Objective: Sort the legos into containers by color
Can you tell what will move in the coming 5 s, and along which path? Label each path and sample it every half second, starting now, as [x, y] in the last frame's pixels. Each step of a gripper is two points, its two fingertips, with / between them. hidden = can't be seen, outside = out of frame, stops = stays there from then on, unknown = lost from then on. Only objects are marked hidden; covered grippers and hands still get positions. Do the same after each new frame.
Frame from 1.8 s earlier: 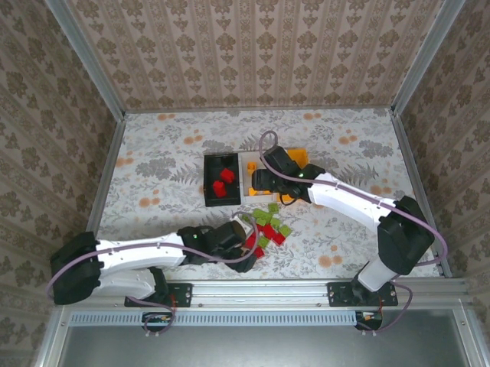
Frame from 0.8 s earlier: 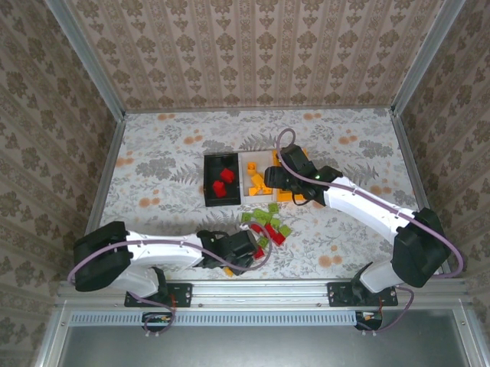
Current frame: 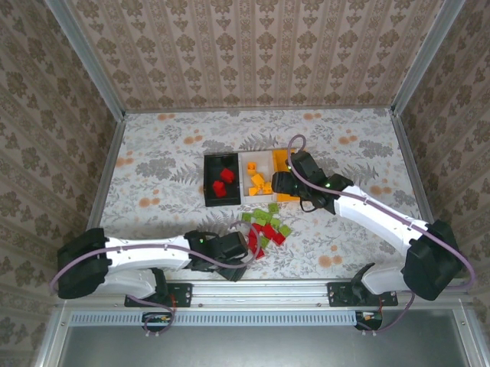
robot's left gripper: [224, 259]/[239, 270] [224, 262]/[232, 267] [234, 214]/[242, 218] [253, 169]/[261, 171] [256, 156]/[276, 162] [243, 178]/[269, 188] [216, 201]/[242, 206] [212, 204]/[238, 208] [202, 211]/[228, 214] [188, 223]/[214, 223] [195, 226]/[220, 227]
robot's right gripper: [278, 180]/[296, 182] [282, 179]/[300, 182] [286, 184]/[304, 187] [290, 195]/[309, 198] [282, 222]/[299, 220] [275, 238]/[290, 234] [274, 243]/[289, 238] [277, 240]/[286, 236] [269, 231]/[277, 227] [222, 184]/[230, 182] [214, 173]/[230, 170]

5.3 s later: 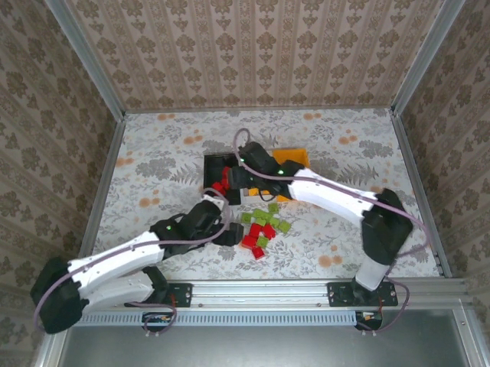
long red lego brick: [249, 242] hidden hidden hidden hidden hidden [227, 167] [227, 167] [227, 167] hidden hidden
red lego brick: [258, 252] [258, 252] [258, 252] [261, 258] [263, 263] [264, 265] [264, 265] hidden hidden hidden hidden
robot's left gripper: [215, 224]/[239, 230] [240, 236]/[257, 246] [230, 233]/[249, 241] [234, 234]/[246, 239] [221, 205]/[233, 208] [215, 172]/[227, 172] [216, 154]/[238, 153] [195, 185]/[222, 185] [180, 201]/[206, 197] [180, 207]/[206, 202] [183, 212]/[208, 208]
robot's right gripper: [233, 176]/[250, 173] [270, 191]/[288, 190] [273, 193]/[291, 192] [275, 192]/[293, 191] [277, 195]/[296, 195] [280, 207]/[298, 206] [265, 244]/[282, 237] [257, 266]/[272, 255] [262, 265]/[271, 259] [247, 223]/[255, 219] [216, 179]/[224, 176]

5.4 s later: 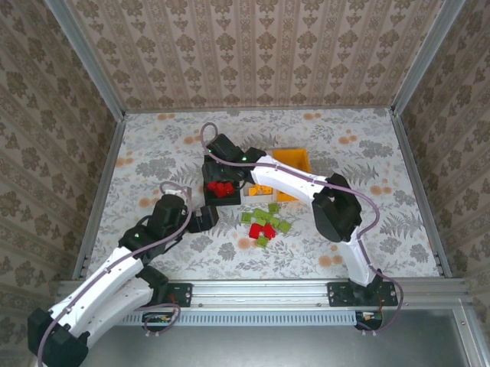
green lego brick: [246, 218] [246, 218] hidden hidden hidden hidden hidden hidden [296, 167] stops
robot's left gripper: [190, 215]/[214, 212] [224, 219]/[246, 224] [234, 216]/[253, 221] [237, 213]/[250, 217] [237, 214]/[245, 216] [284, 172]/[292, 175] [286, 165]/[306, 171] [251, 181]/[276, 188] [223, 197]/[249, 201] [217, 199]/[242, 202] [212, 202]/[238, 204]
robot's right gripper: [209, 172]/[226, 169] [248, 179]/[266, 177] [275, 190]/[293, 190] [283, 188]/[302, 189] [290, 191]/[309, 192] [311, 214]/[330, 218] [303, 222]/[322, 224] [284, 227]/[302, 225] [285, 223]/[300, 222] [290, 219]/[310, 219] [295, 220]/[307, 220]

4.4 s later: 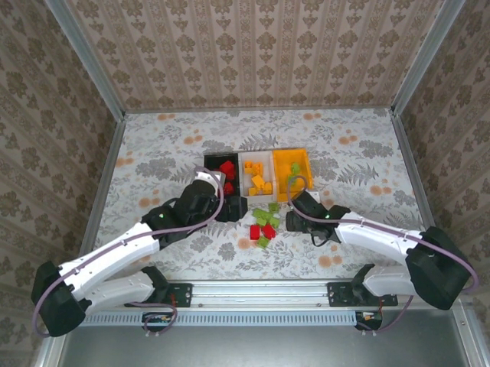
robot's left gripper: [218, 198]/[244, 201] [213, 201]/[239, 203] [209, 204]/[234, 206] [205, 211]/[230, 211] [205, 213]/[230, 213] [204, 214]/[229, 213] [203, 215]/[228, 214] stops
robot's right gripper: [292, 220]/[312, 220] [293, 221]/[307, 220] [296, 204]/[306, 204] [285, 172]/[298, 173] [276, 192]/[294, 193] [267, 225]/[285, 223] [272, 220]/[287, 221] [282, 220]/[293, 220] [283, 219]/[293, 219] [288, 171]/[298, 173] [281, 172]/[299, 174]

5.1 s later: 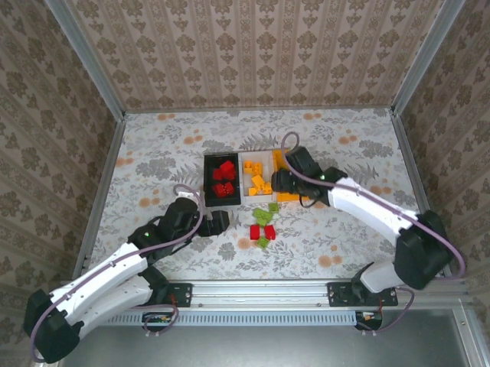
green lego brick: [263, 242] hidden hidden hidden hidden hidden hidden [283, 177] stops
robot's left gripper: [201, 217]/[225, 216] [196, 214]/[220, 211] [193, 215]/[218, 212] [193, 216]/[217, 213] [195, 216]/[219, 213] [199, 216]/[222, 213] [203, 218]/[226, 216] [240, 221]/[260, 227] [242, 224]/[256, 229] [226, 228]/[247, 234] [231, 231]/[240, 233]
robot's right gripper: [277, 181]/[295, 182] [259, 250]/[275, 240] [258, 253]/[274, 243] [257, 247]/[269, 239] [256, 242]/[264, 238] [282, 183]/[291, 183] [276, 168]/[294, 171] [287, 191]/[305, 193] [289, 189]/[307, 191] stops

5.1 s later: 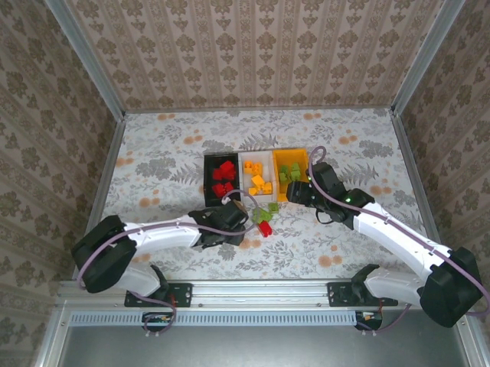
red lego brick: [265, 229] [265, 229] [265, 229] hidden hidden hidden hidden hidden [227, 177] stops
robot's left gripper: [231, 230]/[239, 232] [215, 189]/[223, 190] [214, 173]/[224, 173] [208, 159]/[235, 159] [193, 199]/[219, 198] [182, 215]/[208, 211] [184, 223]/[209, 218] [185, 223]/[209, 218] stops
robot's right gripper: [291, 190]/[309, 193] [292, 194]/[310, 197] [283, 209]/[300, 208] [263, 230]/[280, 225] [256, 232]/[270, 227] [249, 224]/[256, 221] [217, 176]/[224, 174] [220, 180]/[236, 174] [251, 219]/[265, 213] [253, 220]/[264, 215] [250, 221]/[258, 217]

